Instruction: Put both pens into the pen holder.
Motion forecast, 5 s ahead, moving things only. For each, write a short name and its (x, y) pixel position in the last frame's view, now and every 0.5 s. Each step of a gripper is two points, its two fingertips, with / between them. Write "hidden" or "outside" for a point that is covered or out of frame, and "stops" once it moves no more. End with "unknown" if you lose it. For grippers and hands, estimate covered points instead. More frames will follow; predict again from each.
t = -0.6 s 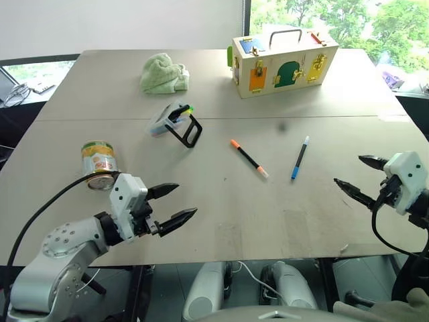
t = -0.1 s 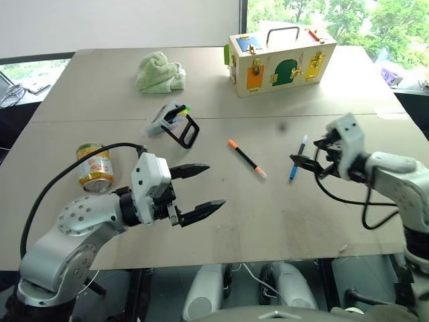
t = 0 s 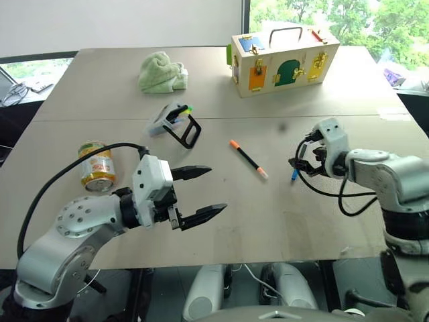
blue and black pen: (300, 158) (279, 154) (258, 150) (240, 138) (202, 98) hidden hidden (167, 124) stops
orange and black pen: (249, 159) (249, 159) (249, 159) (249, 159) (249, 159) (249, 159) (249, 159) (246, 158) (233, 153) (220, 148) (214, 144)
left gripper: (212, 169)/(227, 205) (229, 156)/(239, 177) (246, 144)/(251, 150) (242, 128)/(247, 130) (194, 93)/(207, 101) (159, 109)/(185, 125) (167, 140)/(189, 162) (177, 162)/(196, 187) (197, 150)/(209, 164) (216, 137)/(221, 142) (208, 124)/(214, 127)
right gripper: (306, 139)/(288, 160) (284, 144)/(273, 159) (262, 148)/(257, 158) (256, 144)/(252, 157) (275, 126)/(259, 161) (271, 122)/(257, 164) (263, 144)/(246, 171) (254, 161)/(237, 175) (245, 159)/(234, 170) (236, 156)/(230, 164) (239, 144)/(234, 155)

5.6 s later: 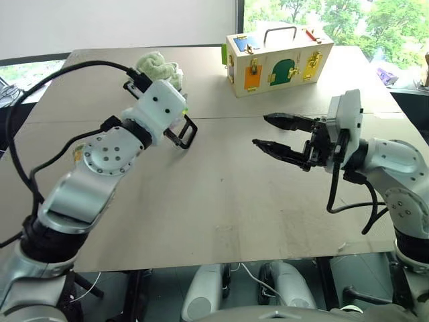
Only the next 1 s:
left gripper: (166, 105)/(182, 117) (174, 123)/(197, 141) (193, 148)/(214, 168)
right gripper: (263, 117)/(252, 141) (279, 121)/(261, 152) (296, 136)/(276, 164)

